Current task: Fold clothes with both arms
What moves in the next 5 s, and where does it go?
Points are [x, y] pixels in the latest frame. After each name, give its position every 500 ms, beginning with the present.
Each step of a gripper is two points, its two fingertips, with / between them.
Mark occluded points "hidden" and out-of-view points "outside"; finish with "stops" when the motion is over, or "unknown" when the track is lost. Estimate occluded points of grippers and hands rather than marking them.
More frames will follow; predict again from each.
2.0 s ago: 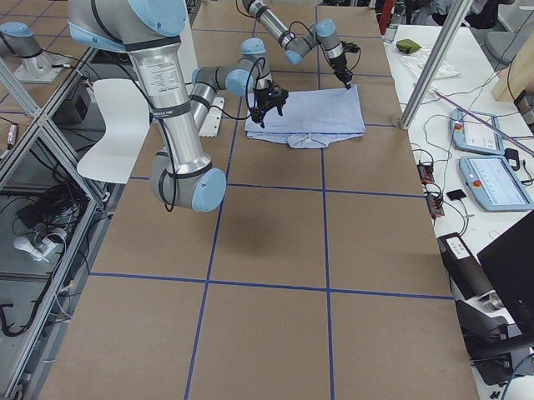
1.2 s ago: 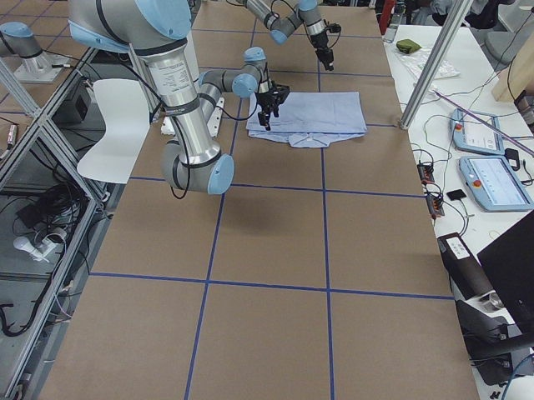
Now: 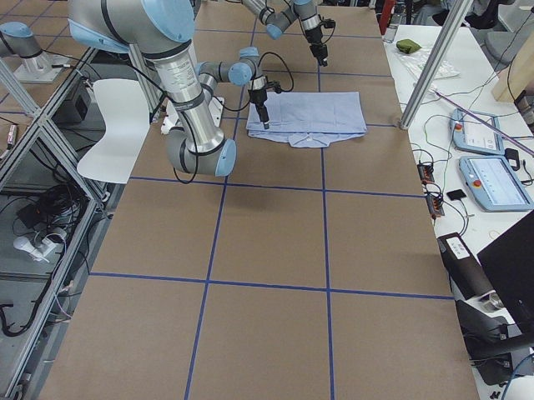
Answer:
robot's left gripper: [322, 66]/[326, 67] [322, 66]/[326, 67] [322, 66]/[326, 67] [322, 66]/[326, 67] [322, 66]/[326, 67] [322, 65]/[326, 66] [321, 64]/[325, 64] [315, 59]/[319, 60] stops
robot's right gripper: [263, 122]/[267, 129] [261, 122]/[265, 129] [261, 125]/[265, 131] [261, 127]/[265, 133] [261, 133]/[265, 140] [260, 136]/[265, 143] [269, 127]/[273, 134] [282, 122]/[286, 130] [287, 125]/[292, 132] [291, 133]/[297, 140] [295, 140]/[302, 148]

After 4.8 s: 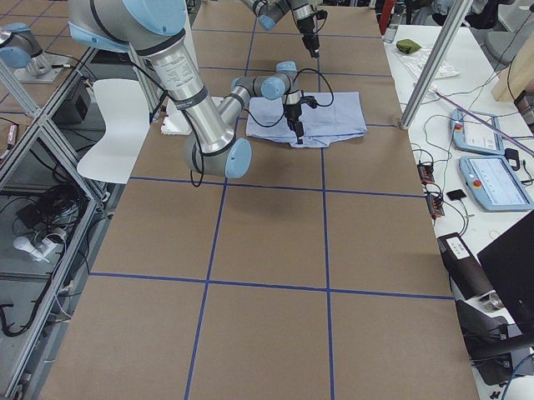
robot's left gripper: [314, 58]/[317, 59] [314, 58]/[317, 59] [314, 58]/[317, 59] [314, 58]/[318, 59] [314, 58]/[318, 58] [314, 58]/[318, 58] [315, 58]/[318, 58] [315, 57]/[318, 58] [315, 57]/[318, 57] [314, 57]/[318, 57] [301, 61]/[306, 60]
robot's right gripper: [294, 137]/[300, 144] [294, 138]/[300, 146] [280, 124]/[276, 135] [272, 120]/[259, 131] [270, 123]/[253, 131] [264, 126]/[248, 134] [261, 129]/[246, 136] [259, 131]/[246, 136] [253, 134]/[252, 134] [254, 129]/[254, 129] [254, 128]/[253, 128]

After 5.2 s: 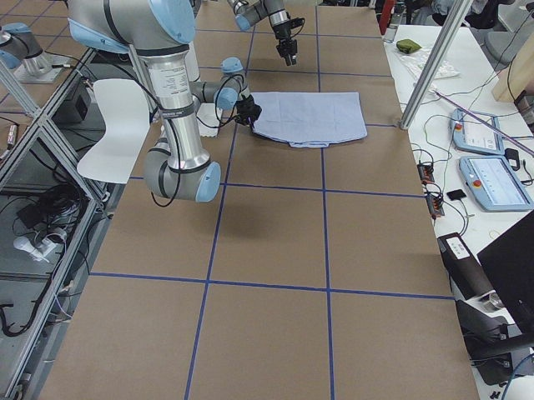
light blue shirt: [307, 118] [307, 118] [307, 118] [307, 118] [307, 118] [299, 117] [291, 117] [298, 117] [304, 120] [311, 119] [317, 120]
robot's left gripper: [290, 67]/[295, 66] [266, 84]/[271, 84] [256, 91]/[261, 91] [251, 95]/[255, 97] [250, 97]/[251, 97] [250, 92]/[250, 92] [246, 74]/[246, 74] [268, 62]/[268, 62] [293, 65]/[294, 65] [320, 73]/[320, 73] [338, 84]/[339, 84]
robot's right gripper: [253, 129]/[252, 129] [252, 129]/[252, 129] [252, 129]/[252, 129] [252, 129]/[252, 129] [252, 128]/[252, 128] [250, 126]/[250, 127] [241, 112]/[240, 113] [265, 106]/[265, 106] [300, 104]/[299, 105] [327, 115]/[326, 115] [344, 124]/[344, 124]

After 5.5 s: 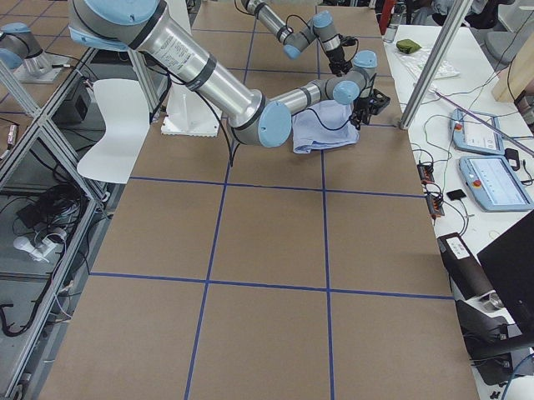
robot's left gripper: [343, 83]/[351, 83] [338, 71]/[346, 73] [331, 43]/[330, 48] [325, 14]/[320, 20] outside/[317, 5] outside outside outside/[300, 0] outside/[299, 1] outside/[301, 0] outside
robot's right gripper: [363, 125]/[358, 130] [378, 136]/[368, 150] [368, 180]/[366, 200] [341, 221]/[342, 246] [314, 225]/[314, 251] [306, 230]/[305, 256] [298, 233]/[297, 260] [299, 239]/[300, 265] [296, 229]/[297, 257] [297, 234]/[298, 261] [303, 230]/[305, 257]

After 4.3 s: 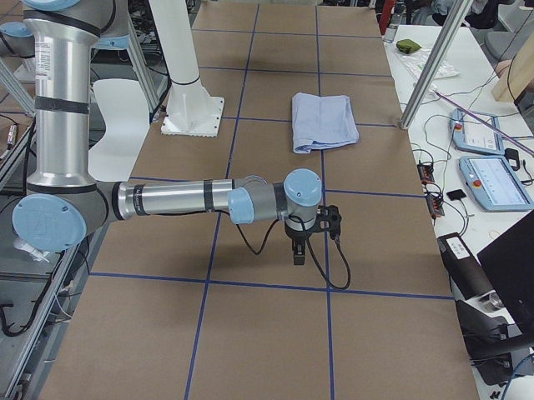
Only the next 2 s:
robot's right gripper: [296, 232]/[297, 260] [299, 232]/[301, 260] [308, 226]/[310, 253] [310, 224]/[313, 251] [312, 223]/[315, 249]

